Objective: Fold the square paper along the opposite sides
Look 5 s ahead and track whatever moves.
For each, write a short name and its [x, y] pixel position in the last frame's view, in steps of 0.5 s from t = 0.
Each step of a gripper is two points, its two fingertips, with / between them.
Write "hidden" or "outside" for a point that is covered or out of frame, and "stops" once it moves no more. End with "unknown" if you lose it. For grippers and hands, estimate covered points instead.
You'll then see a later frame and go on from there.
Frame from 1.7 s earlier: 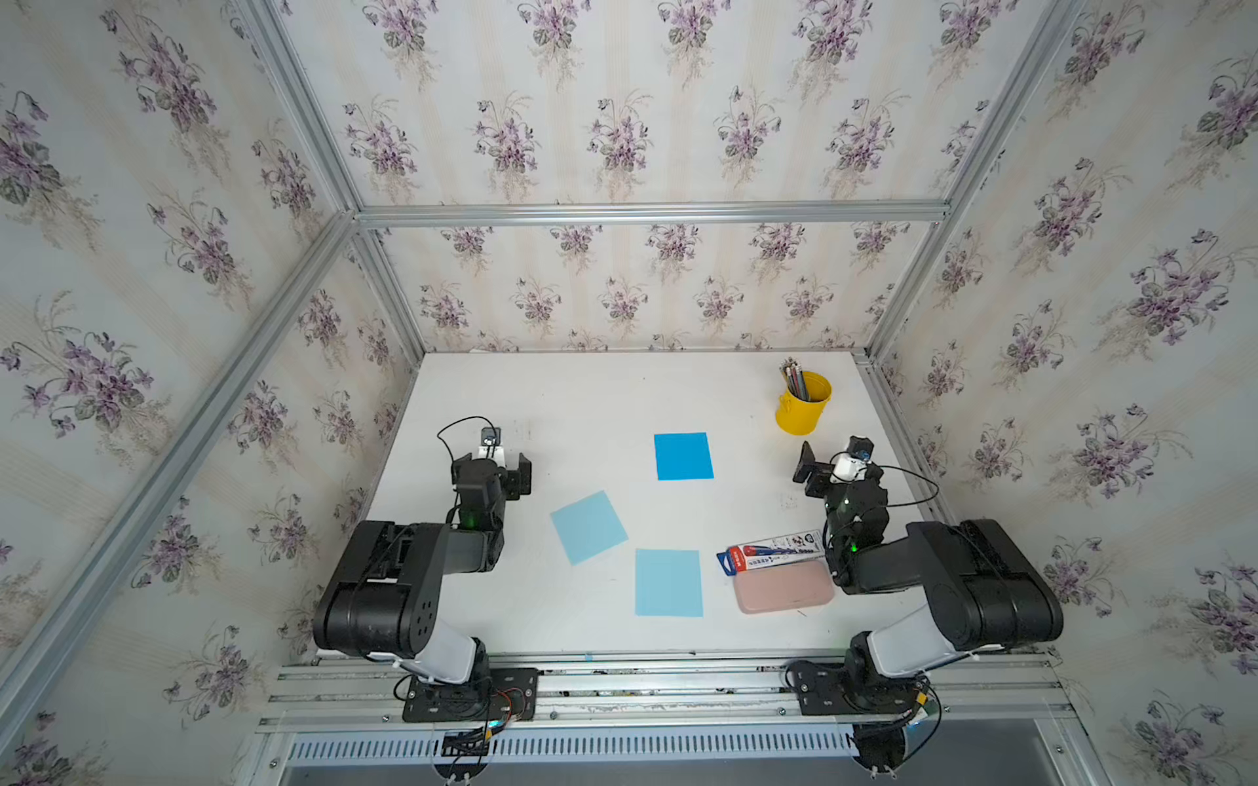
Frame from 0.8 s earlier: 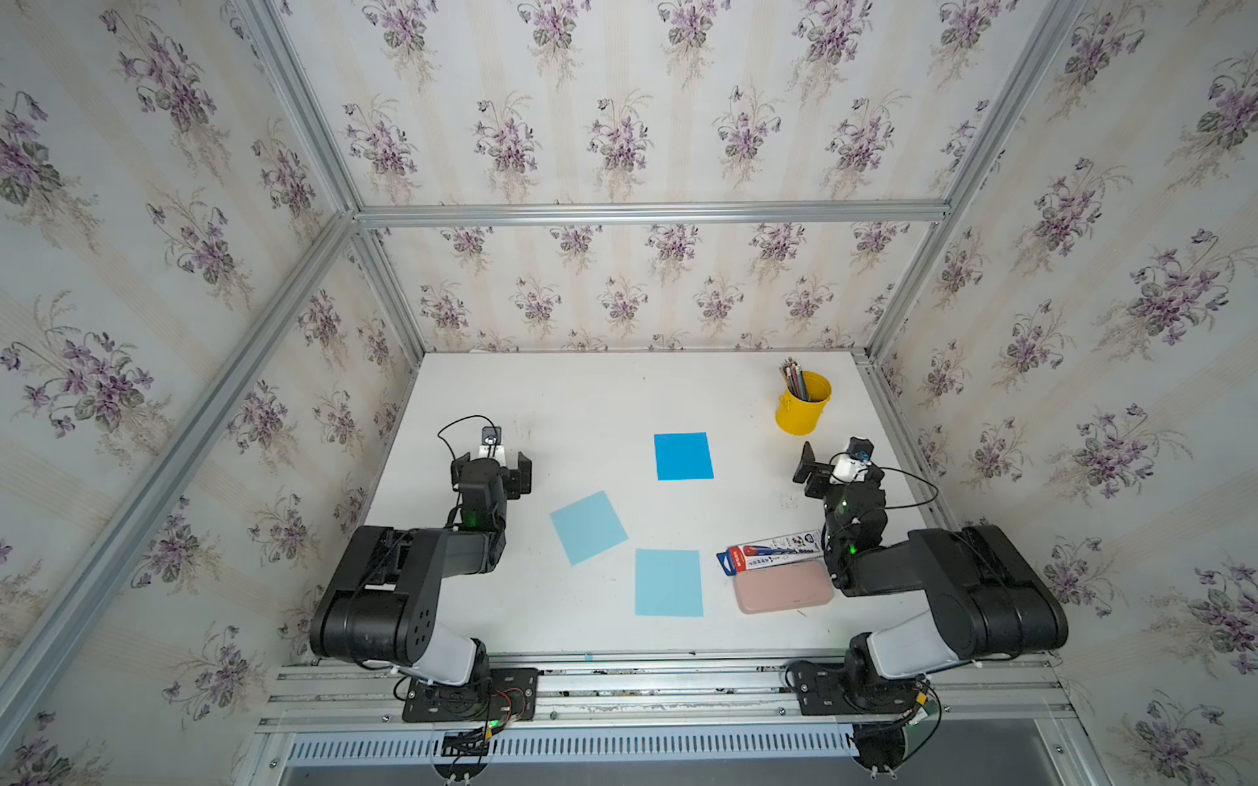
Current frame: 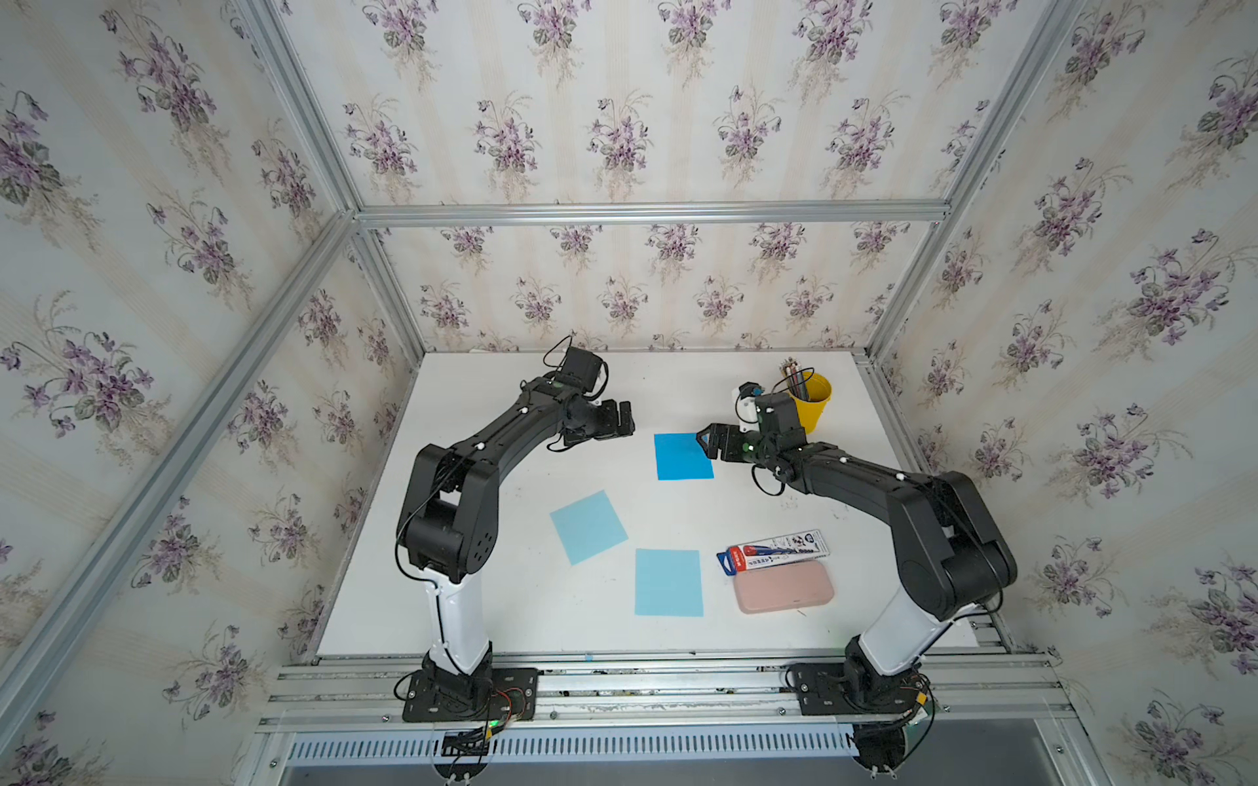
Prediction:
bright blue square paper: [682, 456] [682, 456] [676, 455] [666, 454] [661, 459] [660, 449] [665, 400] [667, 384] [668, 381] [673, 380] [679, 373]
robot's left gripper: [592, 435]/[633, 428] [622, 449]/[659, 437] [631, 457]/[666, 444] [639, 459]/[668, 447] [641, 460]/[660, 452] [642, 456]/[653, 452] [650, 398]/[660, 392] [655, 383]/[663, 376] [654, 383]/[662, 376] [655, 383]/[663, 377] [632, 361]/[646, 351]
robot's right gripper: [699, 436]/[730, 439] [688, 455]/[716, 457] [670, 457]/[695, 456] [656, 466]/[677, 464] [654, 468]/[675, 466] [665, 447]/[687, 447] [693, 396]/[701, 404] [685, 390]/[682, 400] [690, 385]/[687, 394] [683, 378]/[681, 384] [696, 360]/[696, 360]

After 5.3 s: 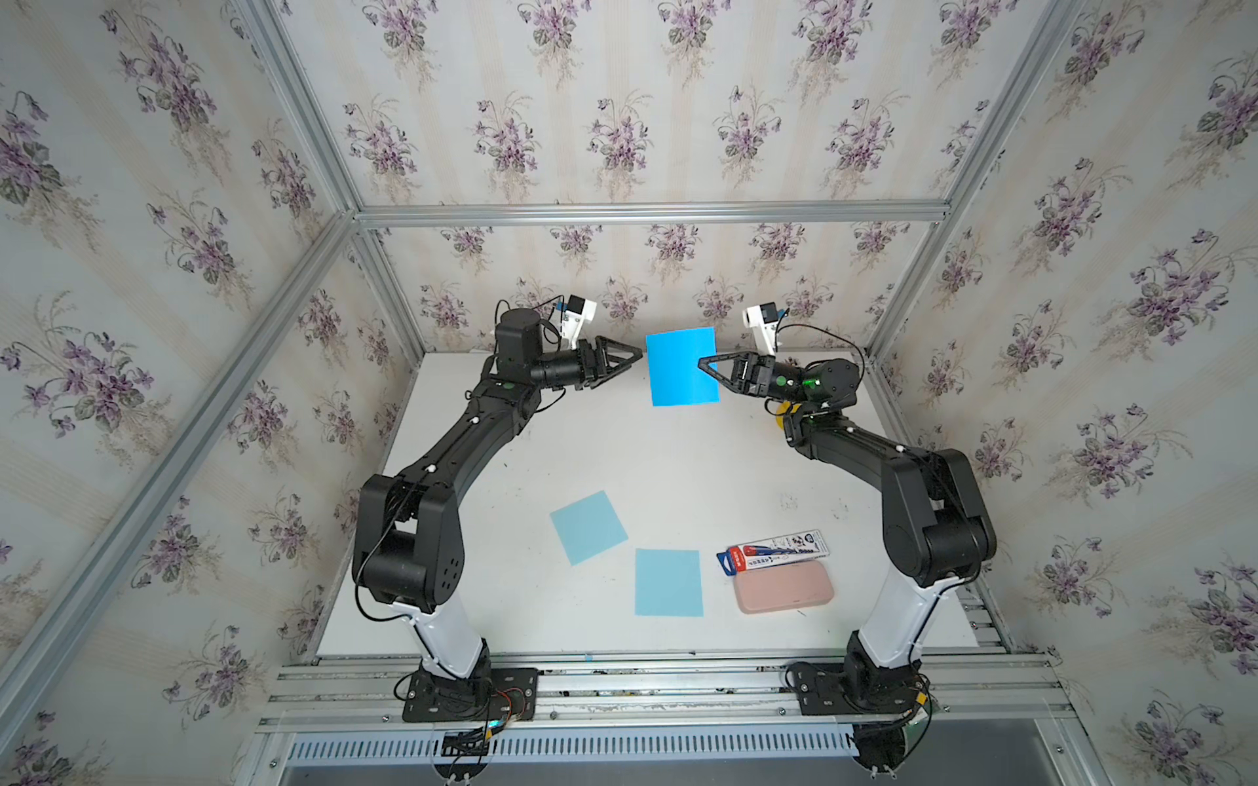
bright blue square paper: [682, 367] [668, 367] [673, 370] [676, 372] [676, 376] [677, 385] [678, 375] [667, 374] [661, 376] stops
robot's left gripper: [630, 362]/[640, 353] [648, 372]/[654, 369] [646, 373]/[649, 372] [646, 373]/[650, 373] [646, 373]/[646, 373] [666, 389]/[667, 389] [651, 374]/[651, 375] stops
robot's right gripper: [700, 363]/[700, 363] [688, 361]/[688, 361] [696, 361]/[696, 361] [697, 366]/[697, 366] [699, 368]/[699, 368] [704, 369]/[709, 373] [699, 376]/[701, 375] [684, 390]/[685, 382] [671, 381]/[668, 374] [660, 387]/[654, 381] [659, 395]/[653, 389]

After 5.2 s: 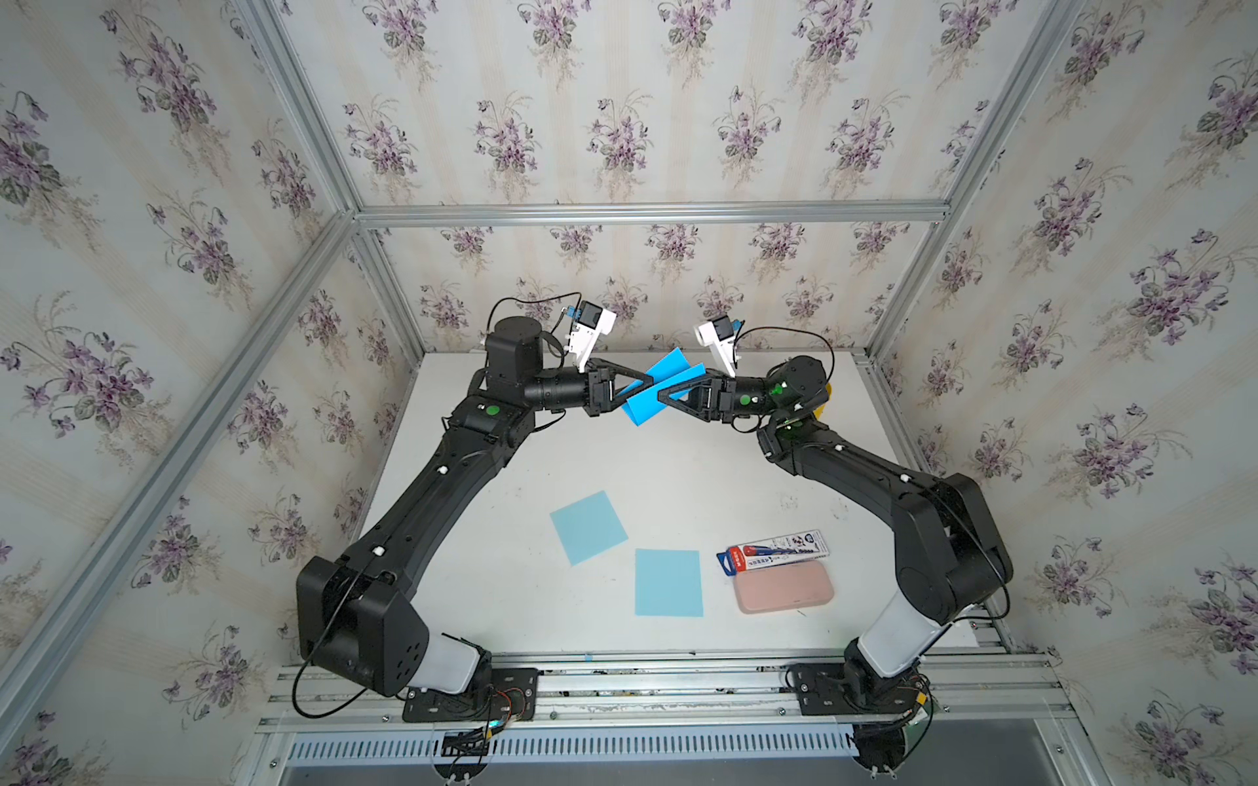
bright blue square paper: [660, 385] [655, 375] [627, 352] [633, 336] [641, 334] [645, 342] [649, 352] [649, 360] [650, 360] [651, 360] [657, 346]
robot's left gripper: [648, 378]/[652, 381] [642, 374]/[643, 374] [615, 344]/[615, 344] [614, 329]/[615, 329] [616, 327]/[617, 327] [612, 326]/[622, 327] [618, 342]/[623, 343] [621, 352]/[627, 353] [622, 364]/[628, 365] [623, 366]/[624, 366] [643, 350]/[644, 351]
robot's right gripper: [659, 395]/[654, 390] [676, 377]/[670, 370] [706, 353]/[704, 357] [671, 348]/[664, 356] [662, 336]/[656, 341] [669, 335]/[669, 335] [670, 345]/[670, 345] [671, 351]/[671, 351] [671, 354]/[671, 354] [672, 353]/[672, 353] [697, 354]/[700, 354]

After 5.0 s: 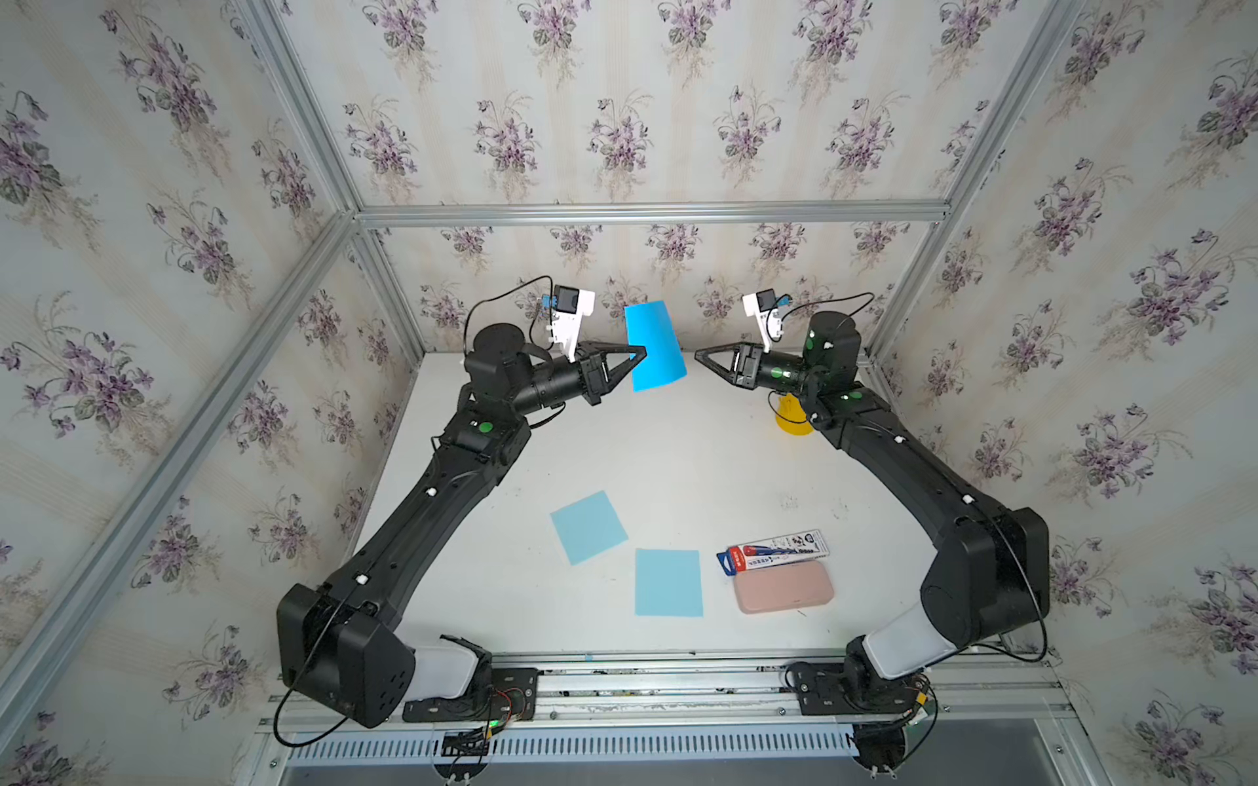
bright blue square paper: [657, 346] [678, 334] [666, 334] [660, 342] [655, 350] [661, 356] [665, 355] [669, 352] [674, 350] stops
robot's left gripper: [643, 350]/[644, 351] [652, 340]/[653, 340] [645, 342]/[645, 342] [645, 348]/[645, 349] [647, 351]/[648, 351] [653, 356]/[654, 356] [659, 358]/[661, 360] [649, 359]/[654, 365] [659, 351]/[664, 358] [673, 358]/[678, 363] [682, 362]/[687, 366]
robot's right gripper: [697, 354]/[700, 354] [685, 358]/[688, 359] [696, 359]/[691, 356] [692, 343]/[681, 344] [673, 349]/[663, 348] [659, 352]/[654, 350] [659, 348]/[658, 348] [667, 344]/[667, 344] [670, 342]/[669, 342] stops

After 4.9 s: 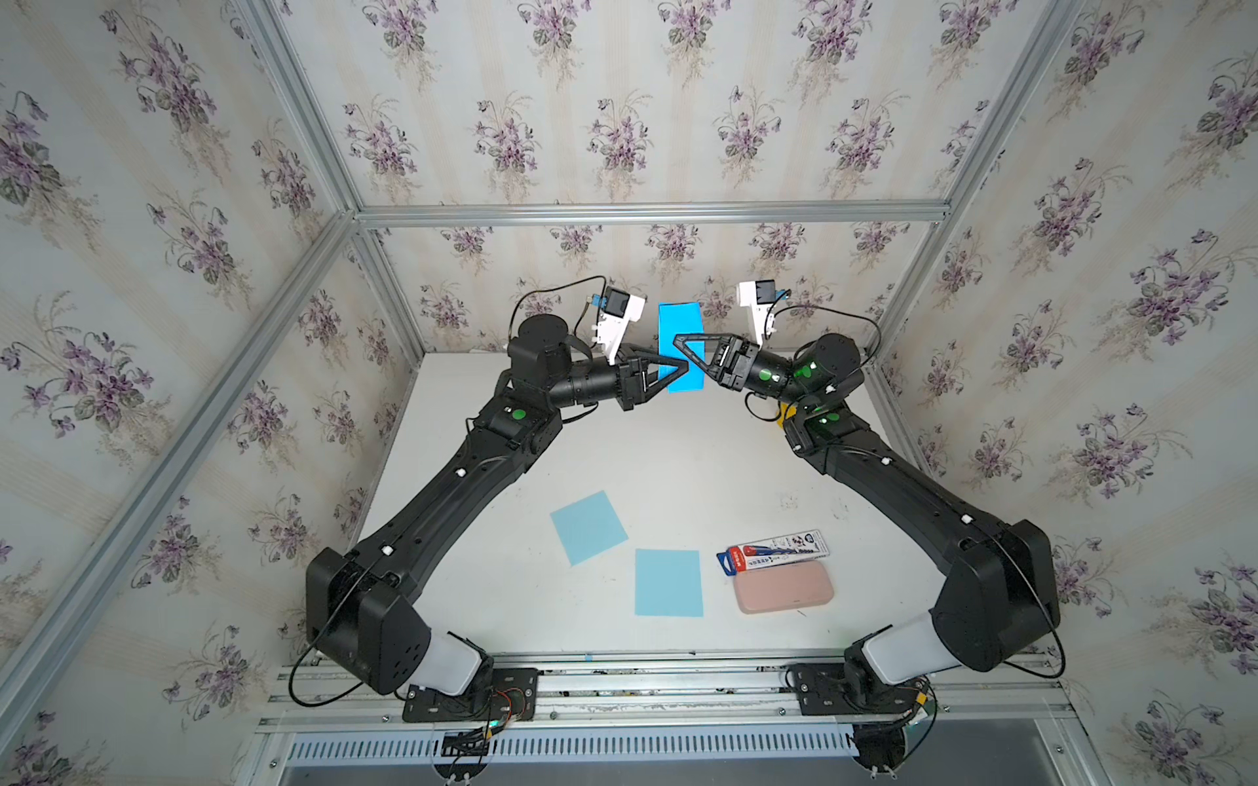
bright blue square paper: [682, 348] [684, 346] [687, 348] [689, 350] [692, 350] [690, 356] [666, 405] [649, 456] [650, 467] [655, 472] [658, 476]
robot's left gripper: [680, 360]/[686, 365] [684, 363]/[687, 365] [673, 352]/[684, 361] [675, 346]/[679, 349] [681, 351]/[681, 351] [680, 351]/[680, 351] [659, 410]/[659, 410] [643, 455]/[643, 455] [653, 462]/[654, 462] stops
robot's right gripper: [676, 339]/[676, 339] [678, 338]/[678, 338] [682, 340]/[682, 340] [683, 342]/[683, 342] [687, 342]/[687, 342] [696, 345]/[697, 344] [721, 387]/[728, 385] [693, 438]/[695, 437] [672, 463]/[673, 463] stops

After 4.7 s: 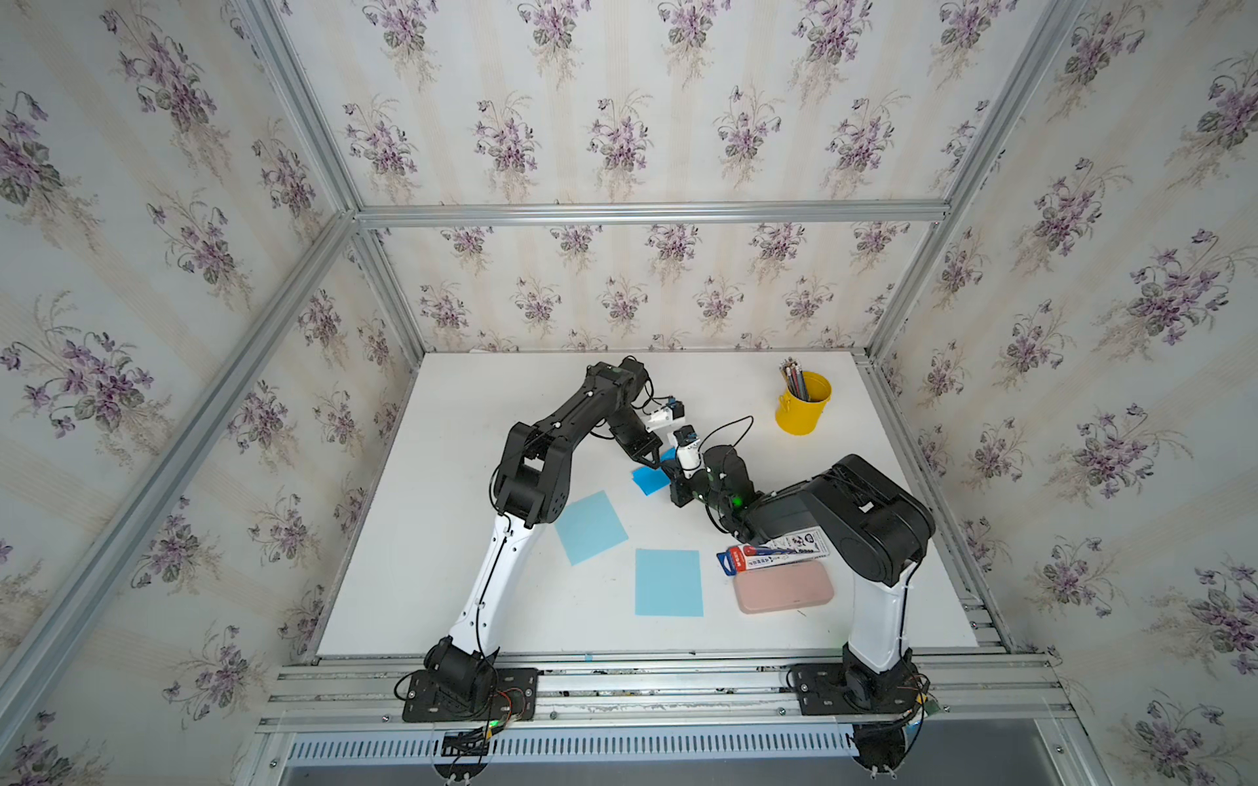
robot's right gripper: [661, 465]/[662, 465] [663, 466]/[664, 466] [665, 467]/[666, 466] [667, 483]/[668, 483] [677, 494]/[678, 494] [658, 479]/[658, 478] [658, 491]/[659, 491] [650, 501]/[651, 501] [643, 504]/[643, 503] [687, 473]/[688, 472] [680, 480]/[680, 479]

